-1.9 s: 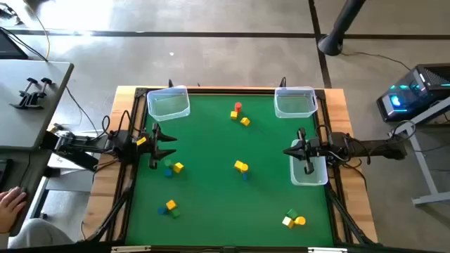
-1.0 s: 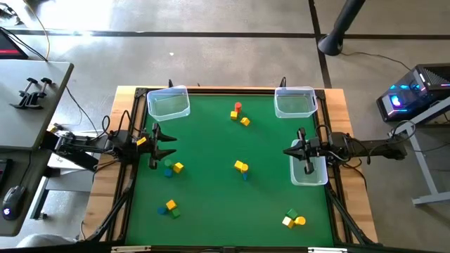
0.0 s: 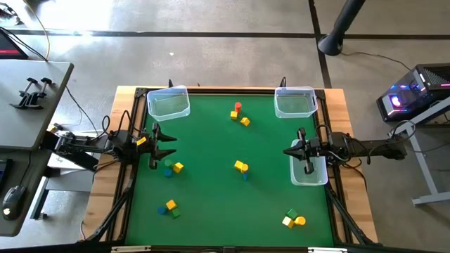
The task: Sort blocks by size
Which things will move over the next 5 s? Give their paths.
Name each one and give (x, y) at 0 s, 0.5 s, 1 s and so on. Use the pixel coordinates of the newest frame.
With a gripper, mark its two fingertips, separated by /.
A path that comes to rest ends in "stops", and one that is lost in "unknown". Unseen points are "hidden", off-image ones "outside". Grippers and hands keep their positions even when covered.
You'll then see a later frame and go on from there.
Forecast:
robot's left gripper: (177, 140)/(176, 150) (177, 140)/(176, 150) (175, 138)/(174, 147) (174, 133)/(174, 142) (174, 130)/(174, 138) (174, 131)/(175, 139) stops
robot's right gripper: (283, 152)/(283, 152) (283, 152)/(283, 152) (291, 138)/(291, 138) (296, 139)/(296, 139) (274, 150)/(274, 147) (279, 175)/(280, 172) (298, 213)/(304, 203) (299, 223)/(308, 216) (297, 224)/(306, 217) (299, 222)/(306, 217) (303, 223)/(308, 219)

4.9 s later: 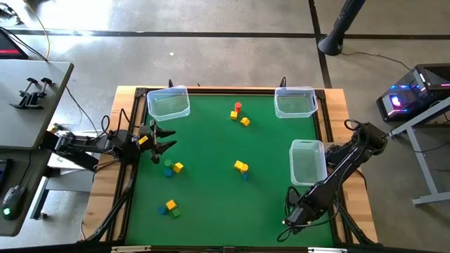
robot's left gripper: (176, 133)/(176, 141) (176, 133)/(176, 141) (176, 133)/(176, 141) (176, 133)/(176, 141) (176, 133)/(176, 141) (176, 133)/(176, 141) (176, 133)/(176, 141) (176, 133)/(176, 141) (174, 130)/(175, 137) (172, 130)/(171, 138) (195, 147)/(196, 154)
robot's right gripper: (303, 223)/(308, 220) (292, 188)/(296, 184) (293, 156)/(296, 151) (300, 159)/(303, 153) (299, 161)/(301, 156) (298, 160)/(301, 153) (300, 161)/(305, 151) (294, 152)/(301, 143) (266, 168)/(269, 157) (254, 175)/(255, 162) (248, 171)/(248, 158)

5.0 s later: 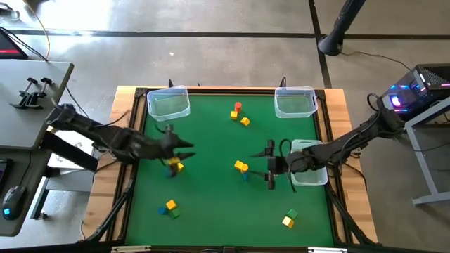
robot's left gripper: (195, 147)/(196, 154) (179, 174)/(181, 179) (176, 192)/(179, 198) (170, 196)/(177, 206) (165, 197)/(171, 207) (167, 191)/(173, 201) (164, 191)/(169, 201) (163, 187)/(174, 197) (169, 189)/(180, 197) (170, 190)/(177, 196) (175, 188)/(179, 191)

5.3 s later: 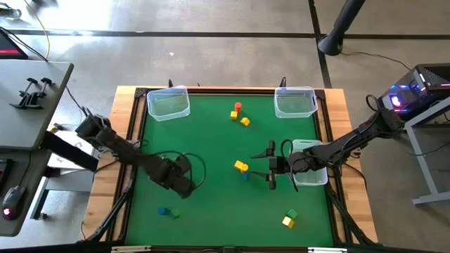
robot's left gripper: (178, 173)/(182, 178) (182, 120)/(185, 125) (164, 105)/(168, 108) (164, 106)/(168, 109) (163, 103)/(170, 107) (190, 111)/(193, 119) (200, 166)/(201, 174) (187, 168)/(185, 178) (179, 163)/(177, 170) (183, 163)/(181, 167) (206, 150)/(205, 154)

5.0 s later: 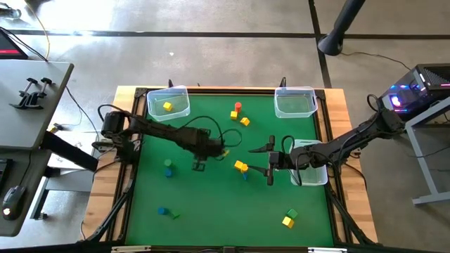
yellow cube block: hidden hidden hidden hidden hidden (219, 154) (222, 148) (223, 149) (225, 151) hidden (234, 148)
robot's left gripper: (206, 150)/(205, 154) (202, 147)/(206, 154) (199, 147)/(207, 155) (200, 148)/(205, 154) (203, 151)/(205, 154) (218, 155)/(220, 158) (222, 146)/(223, 149) (223, 149)/(223, 153) (226, 149)/(225, 153) (226, 149)/(225, 154) (222, 135)/(221, 142)
robot's right gripper: (247, 166)/(248, 153) (247, 166)/(248, 153) (247, 166)/(248, 153) (247, 166)/(248, 153) (248, 166)/(248, 153) (245, 160)/(247, 148) (237, 154)/(239, 143) (231, 156)/(230, 145) (221, 157)/(218, 148) (221, 153)/(220, 150) (232, 148)/(231, 144)

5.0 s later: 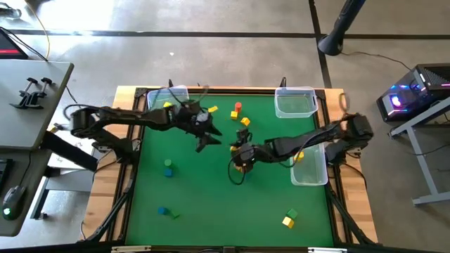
yellow cube block: (234, 148) hidden hidden hidden (298, 110) hidden hidden hidden (298, 110) stops
robot's left gripper: (222, 135)/(221, 142) (210, 126)/(212, 135) (204, 130)/(207, 139) (200, 132)/(205, 140) (200, 130)/(204, 138) (200, 130)/(205, 138) (200, 131)/(205, 139) stops
robot's right gripper: (232, 148)/(231, 144) (272, 113)/(274, 110) (286, 103)/(289, 101) (289, 105)/(294, 102) (285, 98)/(292, 94) (262, 105)/(268, 99) (246, 117)/(251, 111) (237, 107)/(244, 99) (233, 110)/(240, 102) (236, 108)/(239, 105) (238, 108)/(241, 104)

